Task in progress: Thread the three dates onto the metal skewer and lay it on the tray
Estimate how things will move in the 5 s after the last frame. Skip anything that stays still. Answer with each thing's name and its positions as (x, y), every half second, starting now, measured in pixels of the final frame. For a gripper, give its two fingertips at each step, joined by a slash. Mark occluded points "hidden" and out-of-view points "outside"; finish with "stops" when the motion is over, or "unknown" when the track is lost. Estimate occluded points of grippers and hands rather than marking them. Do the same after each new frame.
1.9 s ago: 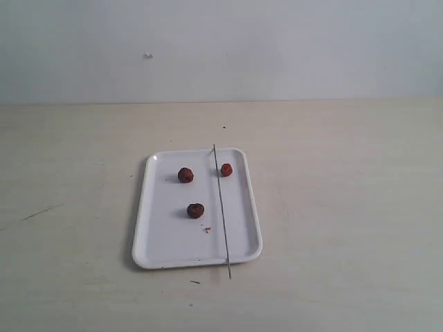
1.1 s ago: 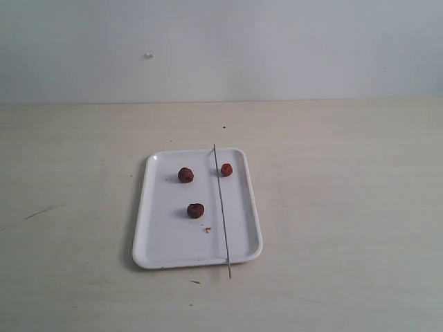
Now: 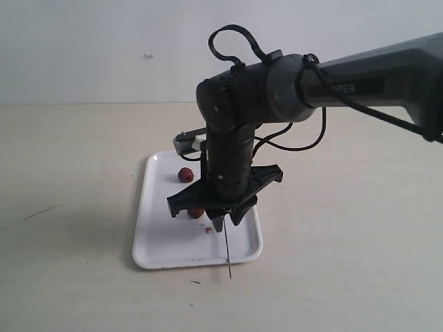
thin metal skewer: (222, 211) (222, 211) (241, 168) (261, 125) (280, 104) (300, 115) (313, 87) (313, 75) (305, 103) (304, 104) (302, 101)
robot's left gripper: outside outside outside outside outside outside outside outside (137, 115)/(146, 116) (168, 158)/(183, 161) (172, 167)/(198, 166)
robot's right gripper: (213, 230)/(232, 223) (215, 239)/(235, 234) (226, 238)/(227, 237) (228, 163)/(230, 163) (289, 116)/(291, 115) (318, 155)/(319, 154) (315, 92)/(316, 91) (316, 91)/(317, 90) (320, 137)/(322, 137) (316, 139)/(317, 138) (312, 135)/(313, 135)

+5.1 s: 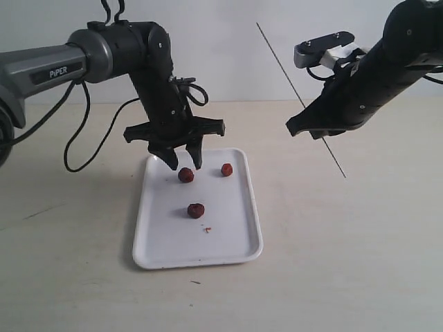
thin metal skewer: (301, 100) (300, 98) (300, 98) (300, 97) (300, 94) (300, 93) (300, 92) (299, 91) (299, 91) (264, 126) (229, 161)
dark red date: (186, 175) (186, 175) (185, 175) (184, 174) (190, 175) (193, 175) (195, 175) (195, 176) (195, 176) hidden hidden
robot's left gripper: (175, 167)/(201, 165) (172, 169)/(196, 166) (177, 171)/(202, 168) (177, 177)/(202, 173) (178, 179)/(203, 176) (186, 181)/(208, 177) (189, 181)/(206, 178) (190, 180)/(205, 179) (192, 178)/(203, 177) (165, 115)/(175, 109) (149, 105)/(158, 99)
robot's right gripper: (312, 135)/(313, 135) (311, 134)/(312, 133) (311, 134)/(312, 133) (311, 132)/(312, 132) (310, 130)/(311, 130) (310, 129)/(311, 128) (310, 129)/(311, 128) (310, 128)/(311, 128) (310, 128)/(311, 128) (259, 191)/(260, 191) (233, 216)/(234, 216)

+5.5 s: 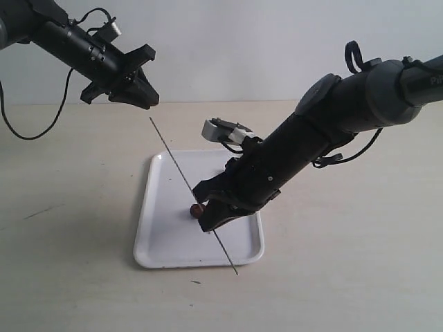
thin metal skewer: (194, 196) (191, 184) (191, 181) (192, 178) (193, 178) (195, 176) (188, 160) (175, 130) (170, 115) stops
robot's left gripper: (150, 106)/(158, 101) (150, 105)/(158, 100) (151, 104)/(159, 99) (153, 102)/(162, 97) (154, 103)/(163, 98) (156, 103)/(164, 97) (165, 103)/(173, 97) (165, 99)/(173, 93) (165, 101)/(174, 95) (166, 101)/(174, 95) (162, 106)/(182, 93)
robot's right gripper: (200, 229)/(201, 229) (196, 219)/(197, 218) (196, 216)/(197, 216) (198, 213)/(199, 213) (199, 214)/(200, 214) (201, 212)/(202, 212) (193, 205)/(194, 205) (173, 152)/(174, 152) (165, 134)/(166, 134) stops

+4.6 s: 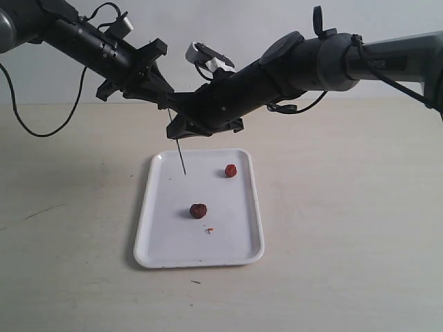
thin metal skewer: (170, 112) (173, 114) (207, 117) (252, 123) (263, 127) (262, 133) stops
dark red date: hidden hidden hidden (251, 115) (251, 118) (250, 123) stops
white rectangular tray: (199, 208) (199, 208) (199, 208) (199, 208) (199, 208) (199, 208) (199, 208) (199, 208) (199, 209) (198, 213) (195, 217)
robot's left gripper: (165, 101)/(174, 95) (162, 106)/(182, 93) (155, 107)/(174, 94) (170, 121)/(189, 123) (191, 146)/(206, 160) (193, 201)/(198, 225) (199, 191)/(204, 216) (199, 204)/(205, 228) (198, 206)/(203, 229) (197, 214)/(199, 223) (194, 190)/(196, 199)
robot's right gripper: (166, 134)/(167, 134) (168, 133)/(169, 134) (207, 118)/(208, 118) (270, 142)/(271, 142) (287, 152)/(288, 152) (273, 158)/(274, 158) stops

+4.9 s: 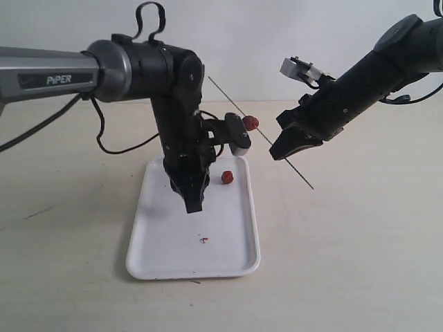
thin metal skewer: (261, 133) (258, 140) (247, 144) (216, 161) (212, 154) (220, 141) (221, 140) (218, 142) (219, 142) (210, 134) (199, 126)
dark red date: (250, 123) (245, 131) (235, 138) (207, 158) (205, 152) (214, 139) (215, 138) (213, 141) (214, 143) (205, 134) (194, 124)
dark brownish-red date: hidden hidden hidden hidden (125, 92) (125, 96) (128, 88) (135, 94) (147, 97) (165, 104) (168, 106)
robot's left gripper: (195, 198)/(196, 207) (190, 134)/(195, 137) (118, 82)/(123, 78) (123, 85)/(128, 79) (129, 95)/(134, 89) (128, 100)/(134, 94) (135, 90)/(139, 83) (141, 98)/(146, 92) (153, 103)/(159, 97) (172, 109)/(177, 104) (174, 113)/(184, 105)
robot's right gripper: (272, 156)/(272, 156) (272, 163)/(272, 163) (270, 169)/(270, 168) (246, 188)/(246, 188) (245, 180)/(245, 180) (252, 169)/(252, 168) (253, 171)/(253, 171) (248, 173)/(248, 173) (250, 175)/(250, 175) (238, 171)/(238, 171) (222, 162)/(222, 162)

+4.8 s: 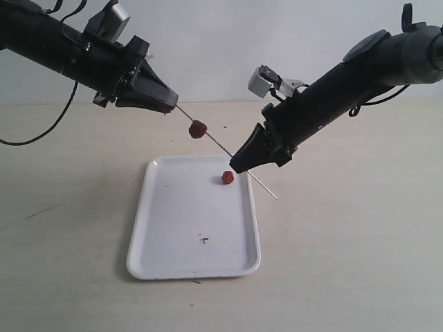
thin metal skewer: (203, 130) (195, 121) (198, 120) (231, 120) (291, 119) (303, 118) stops
dark red date: (198, 129) (189, 117) (191, 116) (223, 113) (282, 109) (294, 109) stops
dark brownish-red date: (168, 106) hidden (178, 103) (212, 101) (274, 98) (286, 97) stops
robot's left gripper: (173, 111)/(179, 106) (173, 117)/(187, 106) (163, 108)/(176, 98) (152, 104)/(163, 96) (170, 131)/(188, 138) (222, 147)/(241, 158) (215, 168)/(234, 179) (218, 176)/(236, 187) (220, 175)/(237, 185) (224, 177)/(233, 183) (223, 178)/(233, 184)
robot's right gripper: (230, 168)/(230, 167) (218, 157)/(218, 156) (220, 155)/(220, 155) (240, 150)/(240, 150) (305, 144)/(306, 144) (310, 143)/(311, 143) stops

